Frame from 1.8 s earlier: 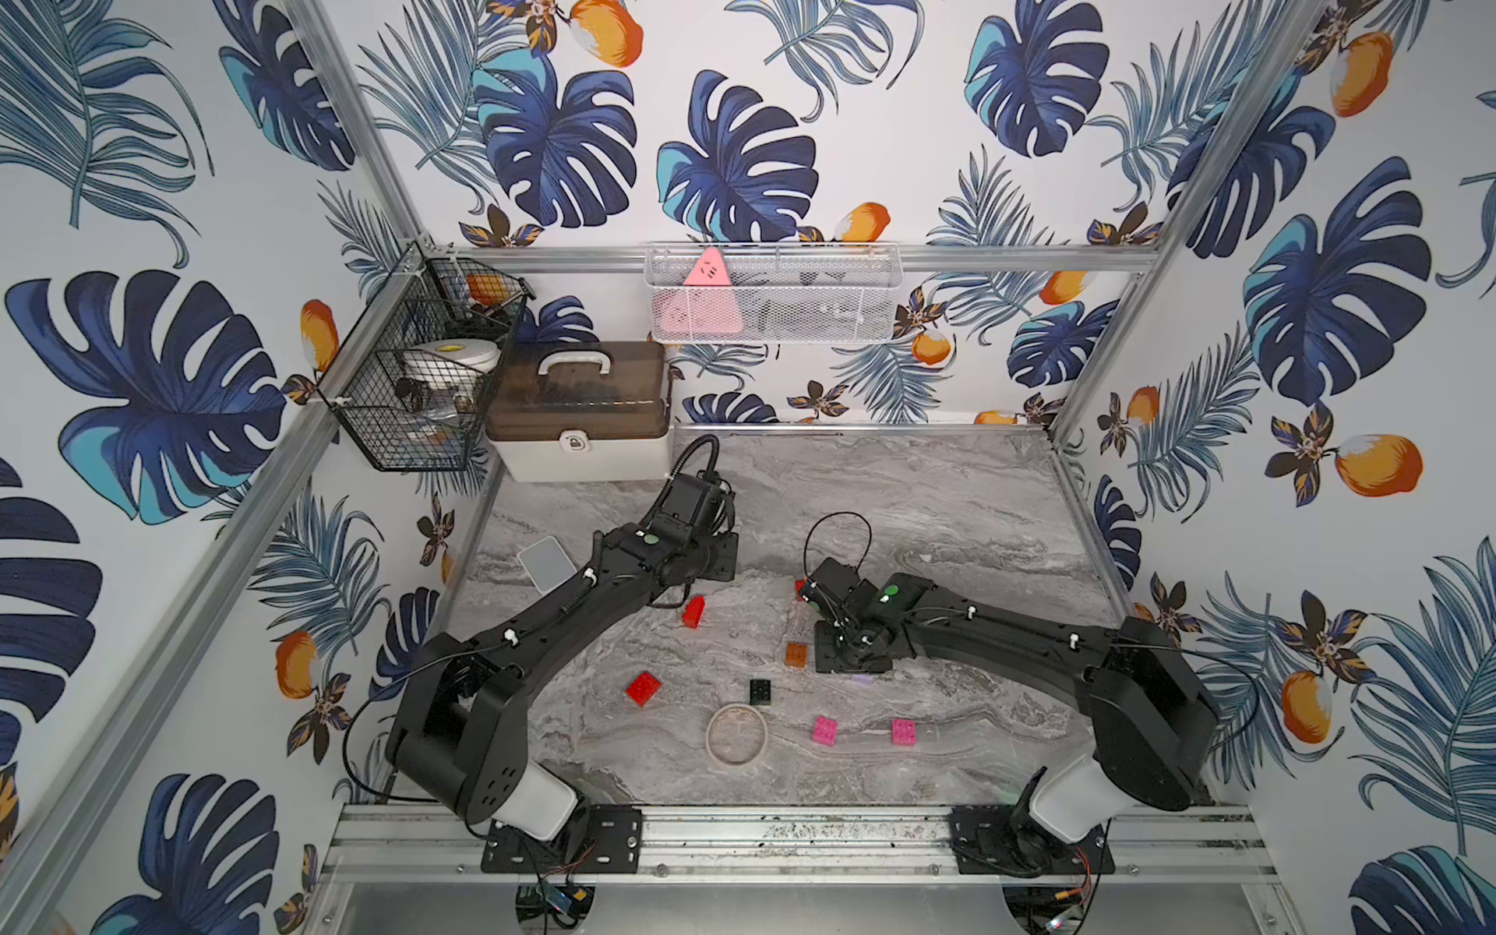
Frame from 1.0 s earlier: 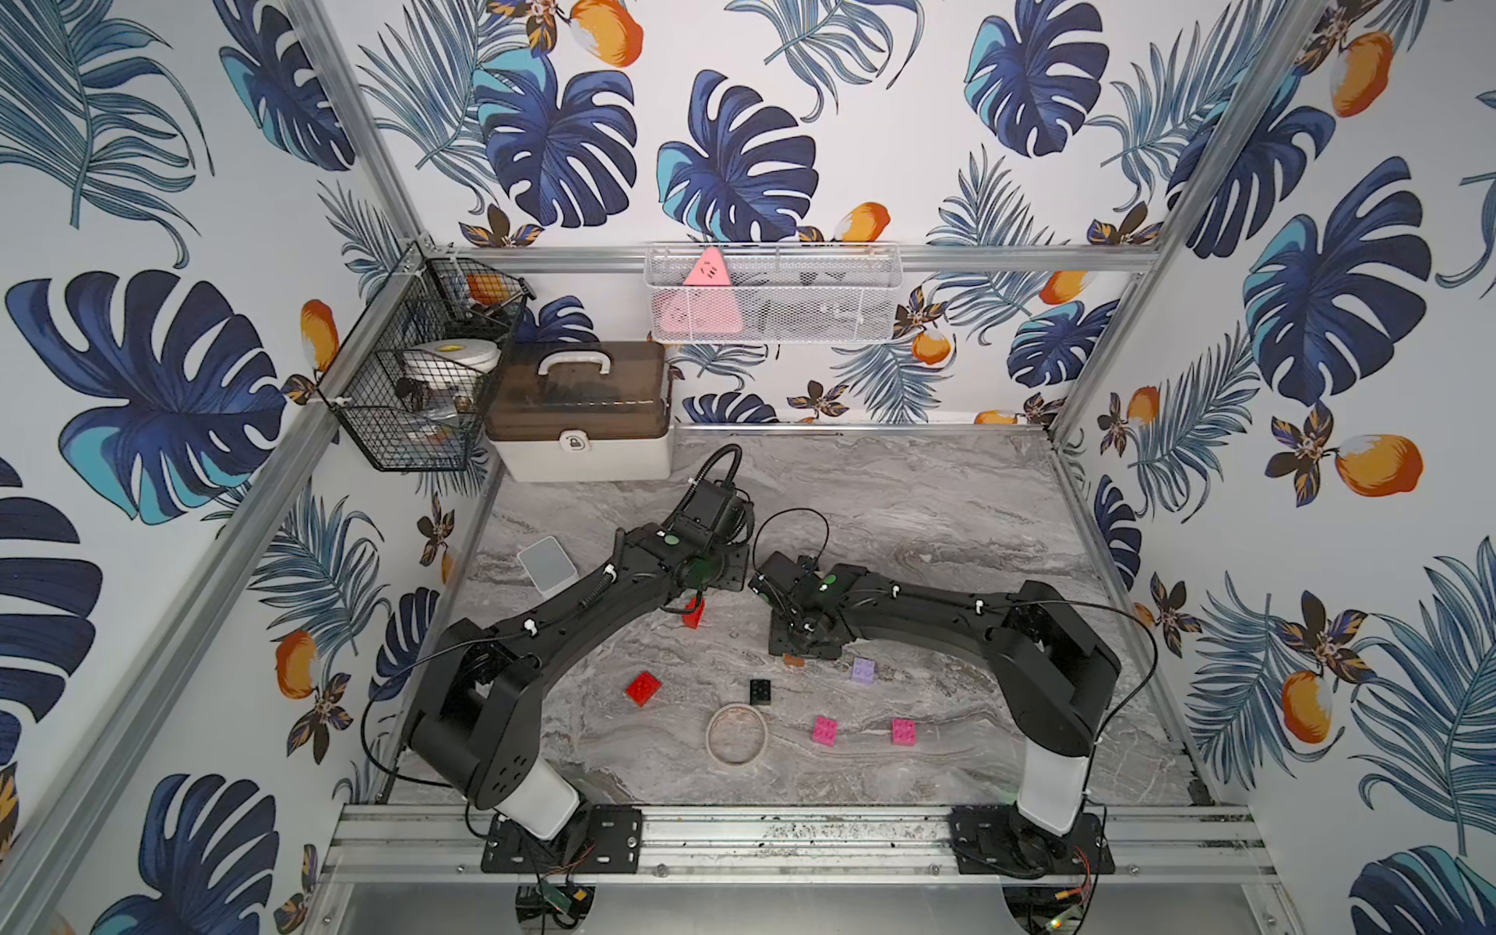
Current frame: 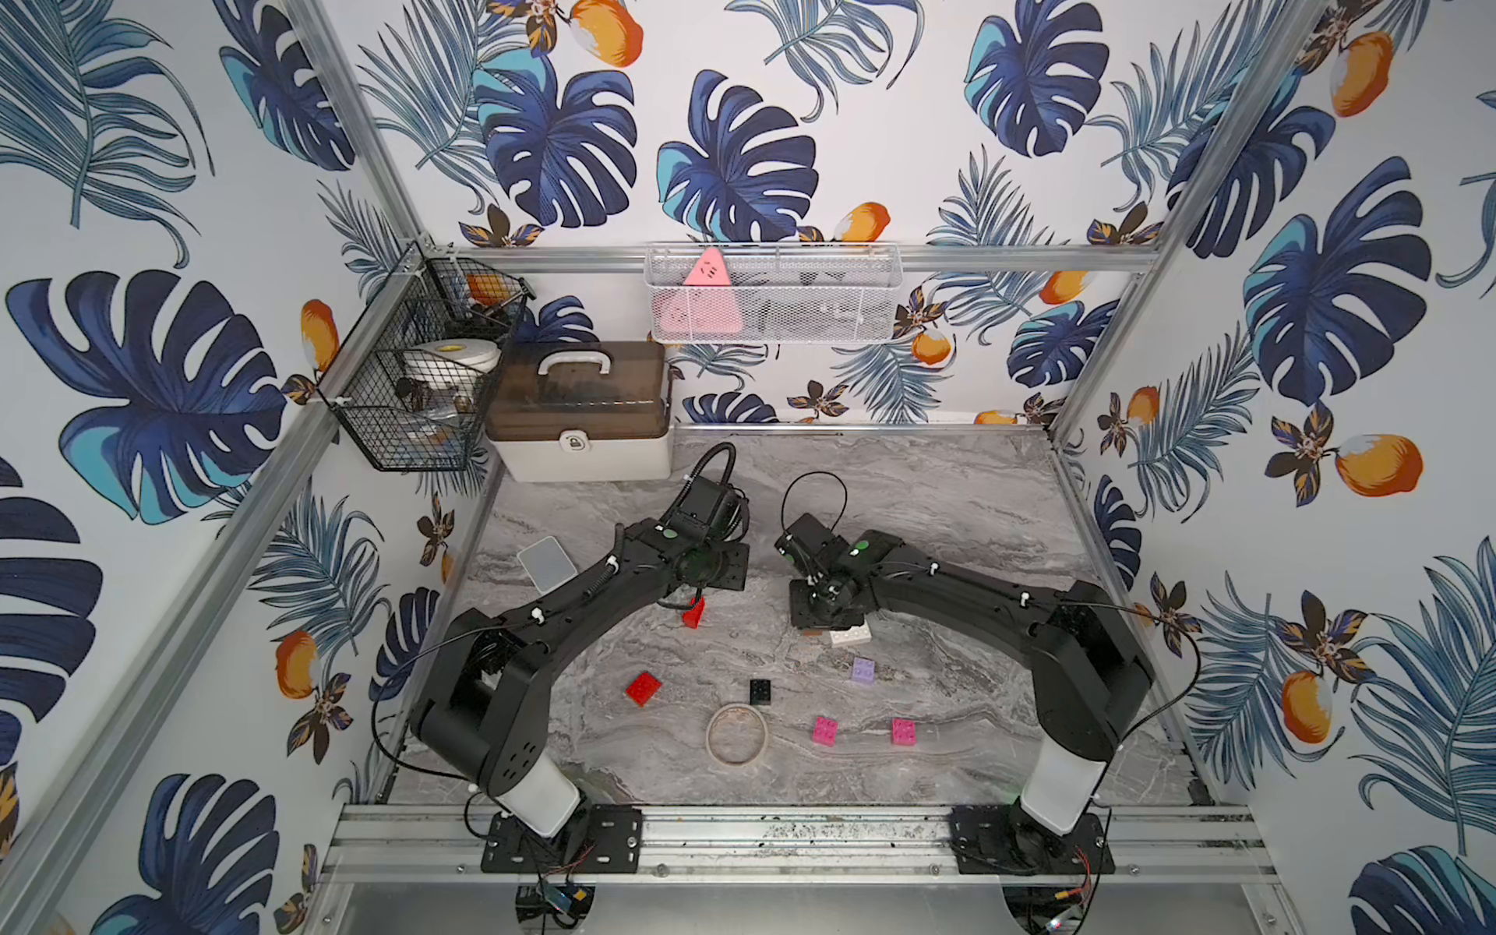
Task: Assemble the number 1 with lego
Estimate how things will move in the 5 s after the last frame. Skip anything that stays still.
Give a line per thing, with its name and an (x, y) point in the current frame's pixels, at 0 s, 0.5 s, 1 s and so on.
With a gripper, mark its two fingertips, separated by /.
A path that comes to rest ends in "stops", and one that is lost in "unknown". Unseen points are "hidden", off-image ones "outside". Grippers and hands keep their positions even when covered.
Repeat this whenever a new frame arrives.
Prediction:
small orange lego brick: (811, 622) (815, 574) stops
robot's right gripper: (802, 618)/(821, 618) (814, 573)/(831, 570) (809, 574)/(825, 572) (803, 570)/(820, 567) (802, 562)/(818, 561) (804, 561)/(821, 560) (803, 565)/(819, 564) (804, 573)/(821, 571) (794, 561)/(828, 558) (826, 607)/(856, 604) (830, 709)/(869, 711)

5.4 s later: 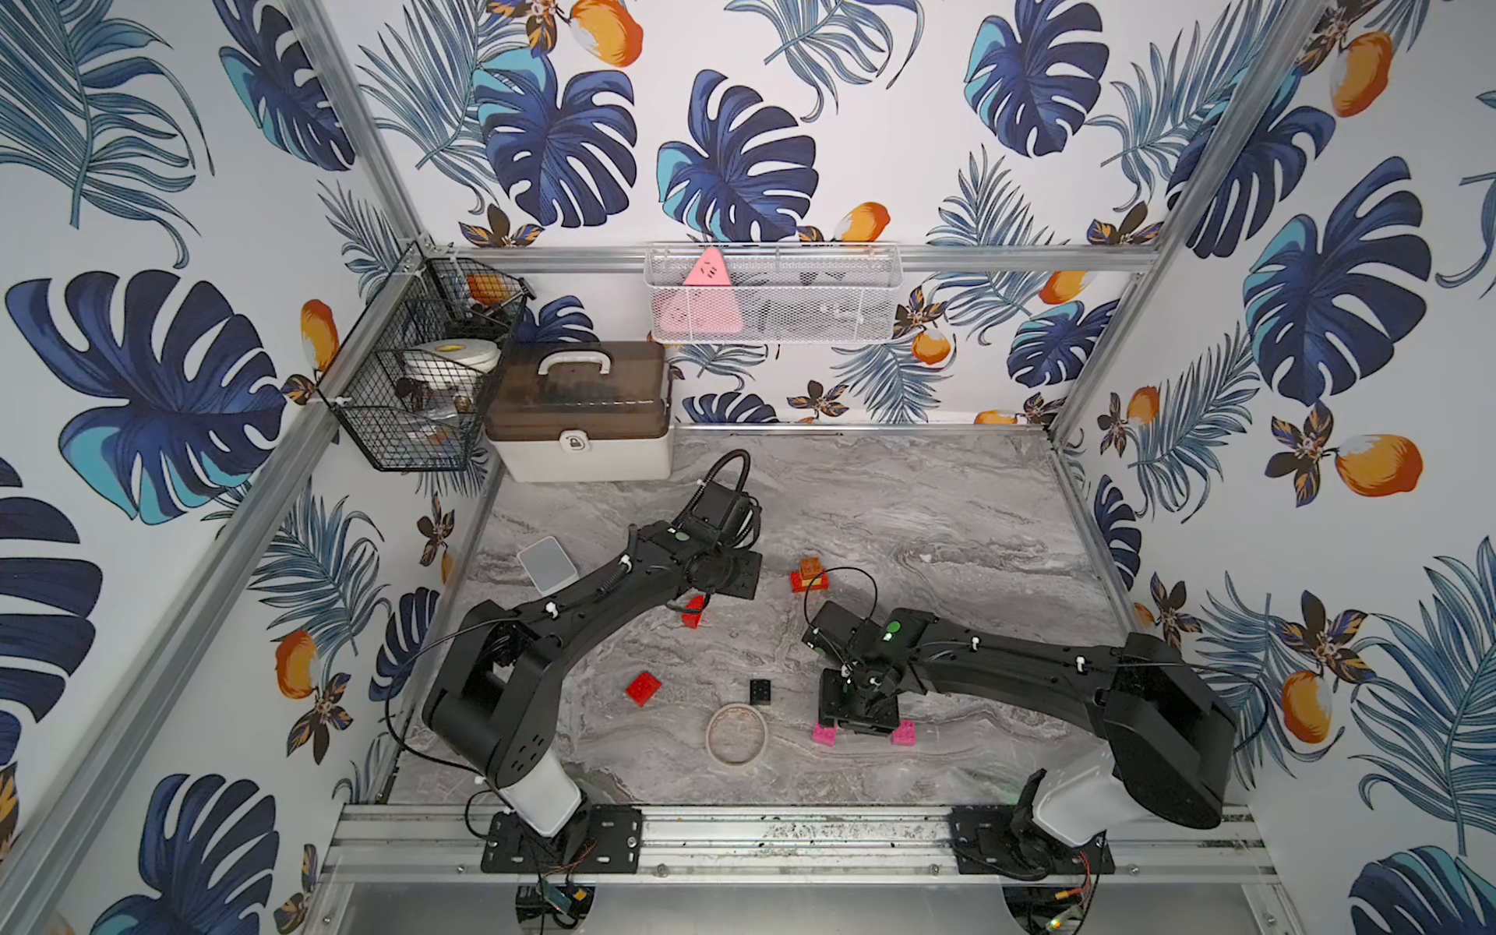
small pink lego brick: (823, 729) (823, 732) (820, 704) (816, 676) (814, 649) (810, 630) (816, 568) stops
robot's right gripper: (823, 723)/(856, 729) (815, 727)/(841, 731) (815, 717)/(834, 717) (803, 676)/(821, 673) (803, 640)/(821, 637) (800, 638)/(817, 634) (805, 561)/(821, 559) stops

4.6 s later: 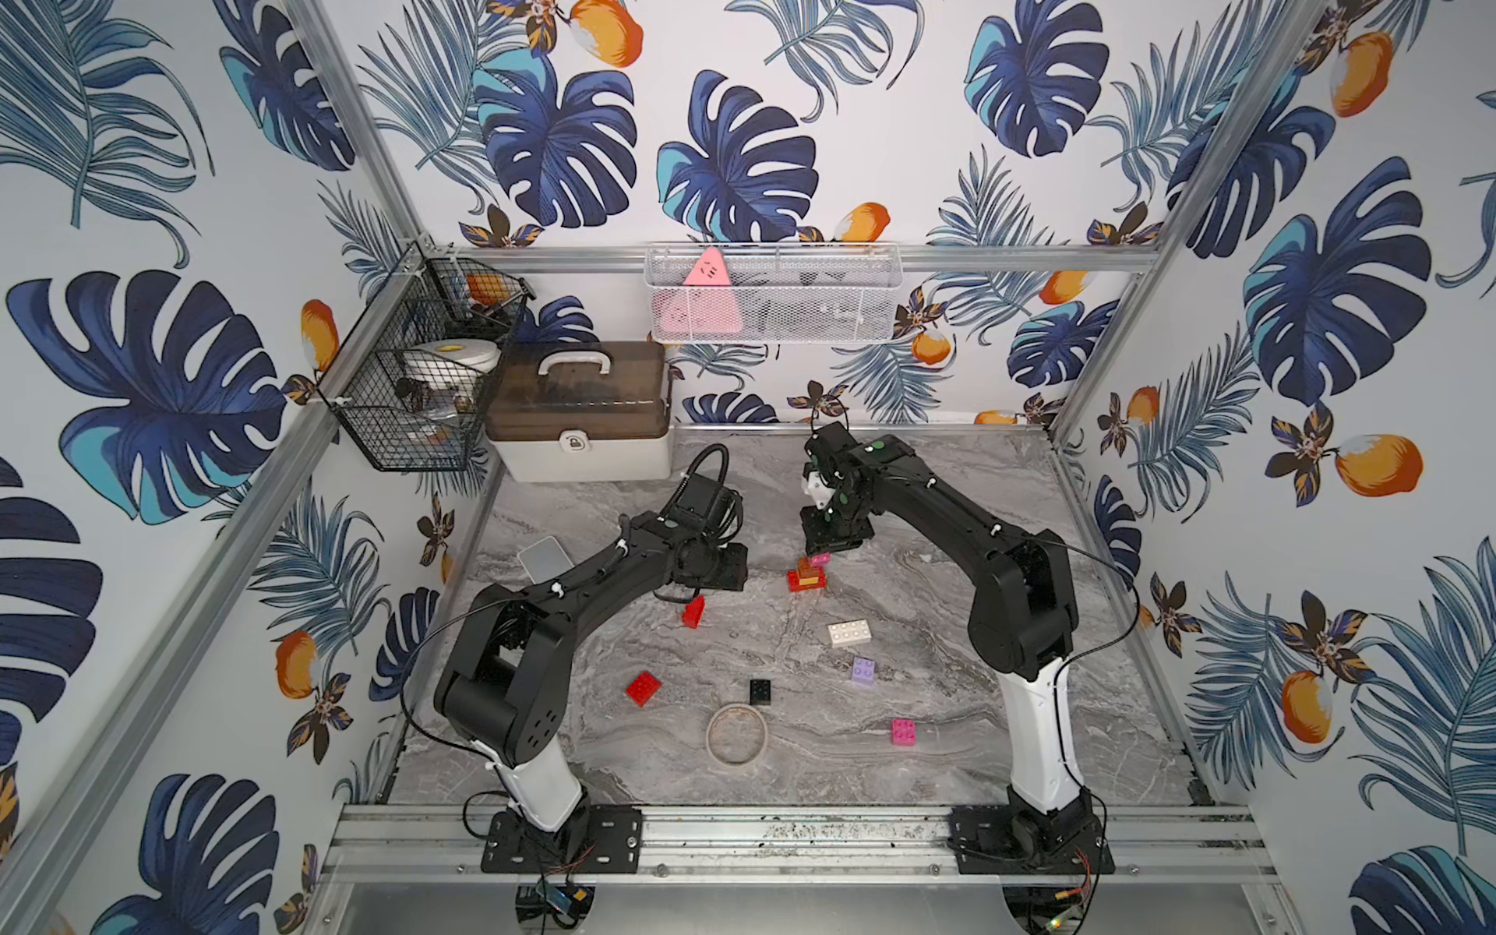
long red lego brick: (692, 610) (692, 610) (692, 610) (692, 610) (692, 610) (692, 610) (692, 610) (692, 610) (692, 610) (698, 599) (714, 570)
robot's left gripper: (720, 574)/(746, 575) (720, 574)/(746, 576) (720, 574)/(746, 575) (718, 572)/(745, 574) (718, 572)/(745, 574) (718, 572)/(745, 574) (716, 568)/(743, 570) (669, 569)/(707, 568) (669, 607)/(701, 608) (684, 614)/(704, 616) (701, 595)/(713, 599)
robot's right gripper: (810, 552)/(826, 550) (806, 554)/(822, 552) (801, 556)/(816, 554) (800, 558)/(816, 556) (799, 564)/(815, 560) (799, 567)/(815, 564) (785, 546)/(820, 542) (796, 612)/(830, 605) (788, 618)/(818, 610) (788, 615)/(815, 608) (795, 595)/(821, 593)

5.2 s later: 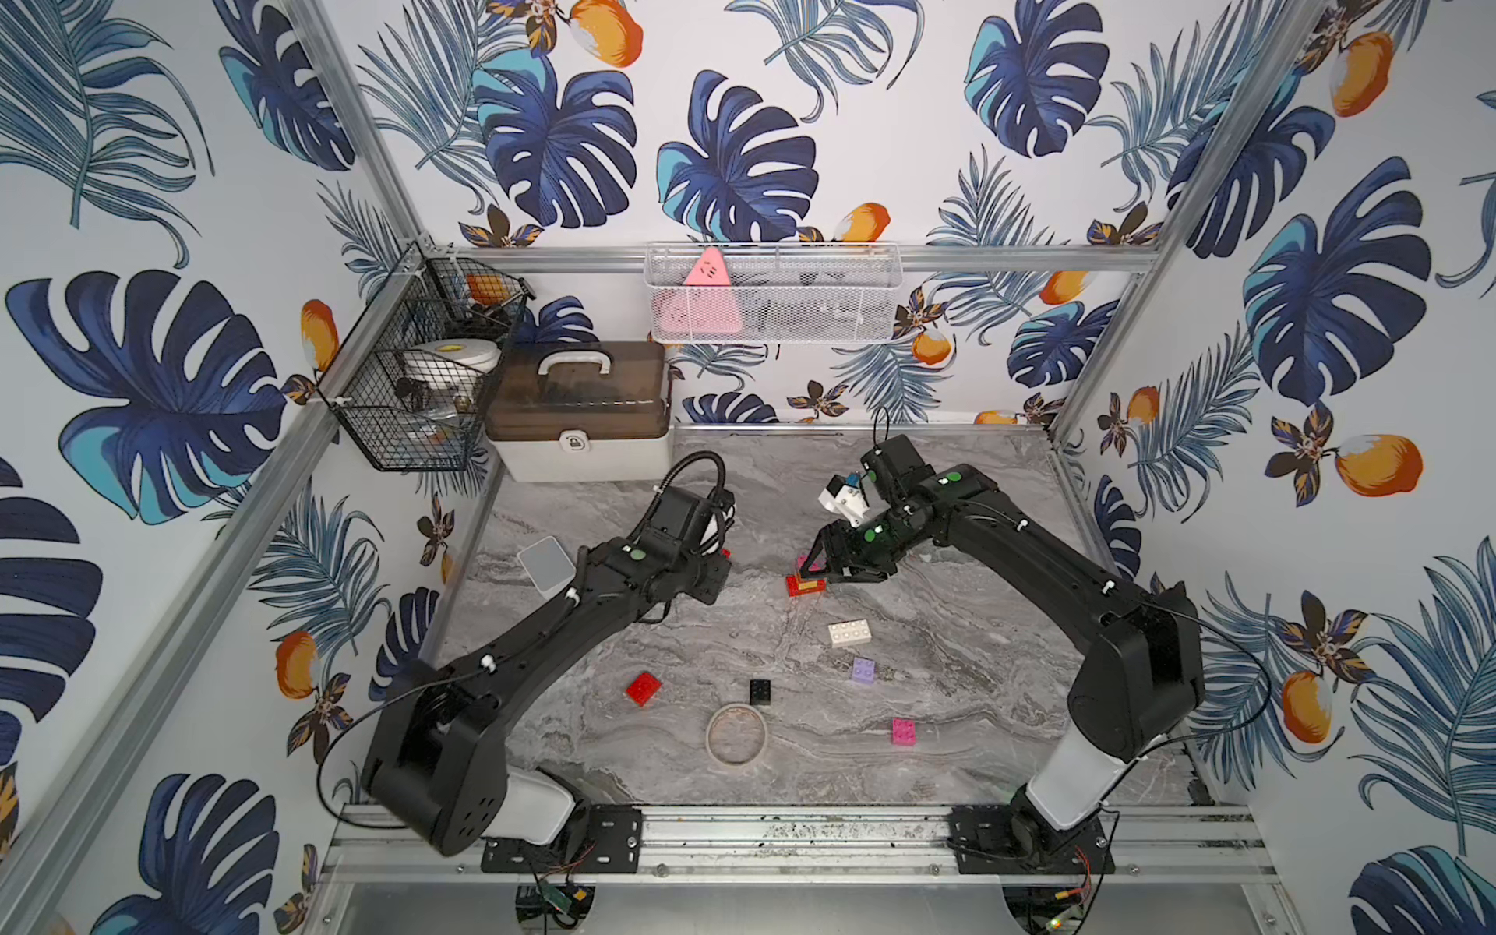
long red lego brick: (720, 559) hidden hidden hidden hidden (769, 570) (767, 596) (751, 638) hidden hidden hidden
robot's left gripper: (707, 564)/(719, 569) (736, 555)/(742, 569) (761, 556)/(764, 571) (765, 558)/(767, 574) (767, 565)/(770, 581) (763, 548)/(771, 588) (692, 520)/(723, 542) (645, 522)/(670, 516) stops
robot's right gripper: (801, 576)/(827, 580) (790, 559)/(813, 567) (767, 569)/(788, 570) (766, 571)/(783, 569) (761, 573)/(782, 572) (763, 568)/(778, 568) (774, 601)/(788, 595) (749, 642)/(763, 631) (730, 628)/(747, 614) (716, 621)/(743, 601) (727, 628)/(753, 609)

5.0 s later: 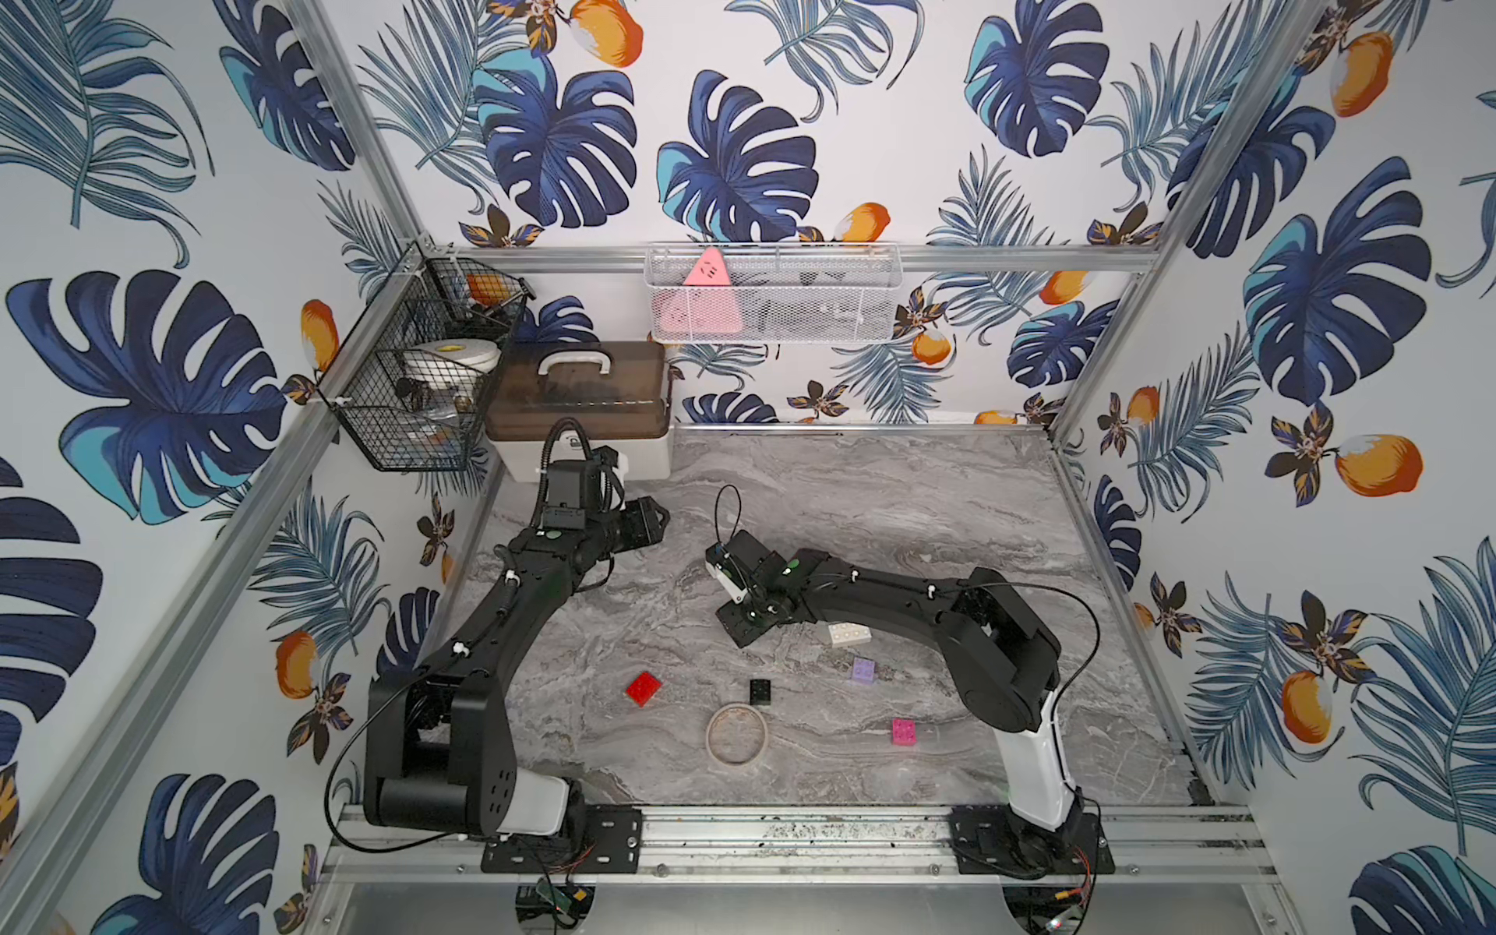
robot's left gripper: (643, 521)/(668, 515) (647, 521)/(671, 515) (649, 522)/(673, 517) (649, 522)/(673, 517) (661, 524)/(684, 520) (735, 562)/(751, 564) (784, 616)/(787, 616) (794, 608)/(794, 608) (795, 581)/(796, 580) (775, 545)/(776, 545) (728, 508)/(734, 507)
robot's right gripper: (727, 628)/(753, 609) (732, 620)/(750, 606) (727, 615)/(740, 604) (729, 617)/(741, 607) (756, 568)/(767, 554) (843, 524)/(852, 511) (851, 525)/(862, 515) (853, 531)/(864, 521) (852, 535)/(863, 526) (829, 529)/(842, 521) (814, 548)/(828, 540)

